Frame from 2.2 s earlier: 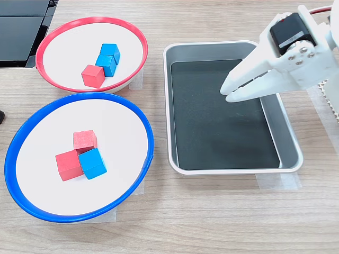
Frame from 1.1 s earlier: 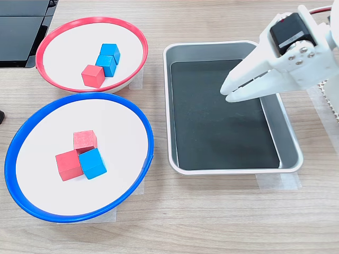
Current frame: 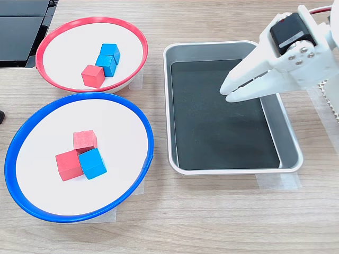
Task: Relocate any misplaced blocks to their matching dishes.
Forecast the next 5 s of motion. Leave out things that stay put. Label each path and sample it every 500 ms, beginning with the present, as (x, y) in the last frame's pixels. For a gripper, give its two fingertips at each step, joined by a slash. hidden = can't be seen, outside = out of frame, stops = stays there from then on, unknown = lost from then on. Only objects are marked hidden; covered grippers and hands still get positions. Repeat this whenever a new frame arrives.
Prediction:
blue cube: (110, 54) (110, 54) (110, 54) (110, 54) (110, 54) (110, 54) (110, 54) (113, 52) (100, 61) (100, 93) (113, 139)
gripper: (235, 79)/(234, 78) (237, 80)/(237, 80) (127, 19)/(127, 19) (117, 29)/(113, 28) (116, 36)/(104, 34) (123, 52)/(110, 50) (121, 58)/(107, 56) (121, 56)/(120, 56) (103, 25)/(102, 25) (111, 104)/(111, 104) (122, 131)/(122, 132)

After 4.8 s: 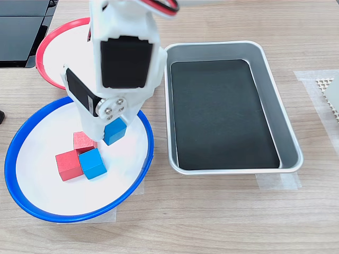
blue cube: (114, 131) (113, 151) (112, 153) (110, 154) (110, 154) (110, 154) (110, 154) (110, 154) (113, 154) stops
red cube: (85, 142) (85, 142) (85, 142) (85, 142) (85, 142) (85, 142) (87, 143) (89, 143) (91, 143) (88, 122) (88, 62)
gripper: (122, 125)/(121, 125) (122, 130)/(111, 138) (116, 114)/(102, 126) (101, 101)/(86, 106) (95, 117)/(74, 120) (104, 131)/(83, 134) (106, 130)/(88, 133) (107, 138)/(91, 141) (106, 140)/(104, 140) (103, 128)/(102, 128) (98, 64)/(97, 64)

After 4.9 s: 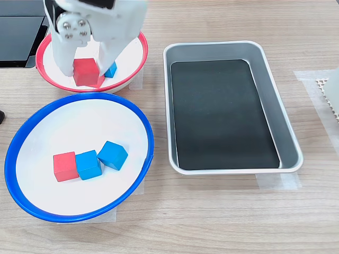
blue cube: (106, 67) (106, 67) (106, 67) (106, 67) (109, 65) (113, 62) stops
red cube: (86, 72) (96, 21) (105, 30) (83, 48) (74, 65) (83, 74) stops
red cube: (93, 76) (93, 76) (93, 76) (93, 76) (98, 76) (105, 77) stops
gripper: (95, 78)/(95, 78) (102, 27)/(101, 27) (111, 33)/(110, 33) (91, 50)/(91, 50) (81, 65)/(77, 65) (98, 72)/(86, 74) (93, 50)/(80, 51) (114, 37)/(106, 37) (121, 45)/(109, 45) (119, 54)/(107, 54) (123, 66)/(111, 67)

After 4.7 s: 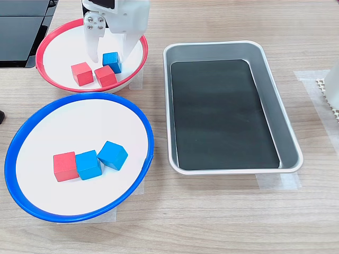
blue cube: (112, 62) (111, 62) (111, 62) (104, 59) (95, 54) (86, 60) (81, 105) (94, 110) (99, 124) (97, 140) (97, 140)
gripper: (121, 60)/(109, 61) (123, 67)/(111, 67) (122, 64)/(112, 65) (121, 63)/(117, 64) (120, 63)/(120, 63) (96, 60)/(95, 60) (92, 102)/(91, 102) (104, 107)/(103, 107) (110, 118)/(105, 120) (110, 123)/(99, 128) (102, 107)/(89, 111)

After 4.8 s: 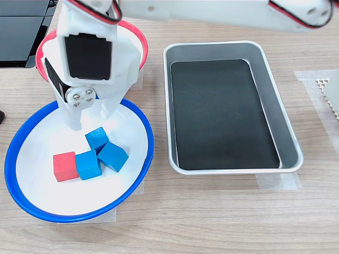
red cube: (66, 167) (66, 167) (66, 167) (66, 167) (66, 167) (66, 167) (66, 167) (66, 166) (66, 165) (65, 161) (62, 112)
gripper: (106, 116)/(94, 121) (95, 103)/(83, 107) (62, 94)/(53, 103) (69, 124)/(61, 140) (71, 131)/(64, 150) (77, 137)/(70, 156) (75, 139)/(68, 159) (76, 150)/(71, 170) (75, 150)/(73, 159) (75, 150)/(75, 150) (67, 115)/(67, 116)

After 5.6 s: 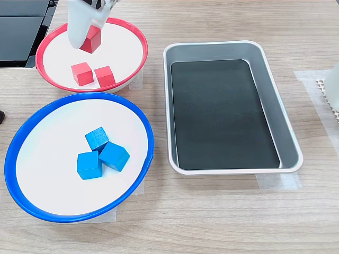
red cube: (88, 39) (95, 47) (103, 55) (109, 61) stops
gripper: (92, 38)/(92, 38) (103, 40)/(102, 41) (106, 54)/(106, 54) (114, 55)/(109, 59) (99, 26)/(93, 30) (125, 27)/(125, 27) (180, 42)/(180, 42) (201, 41)/(201, 41) (224, 57)/(224, 57) (232, 74)/(232, 74) (231, 77)/(231, 77)

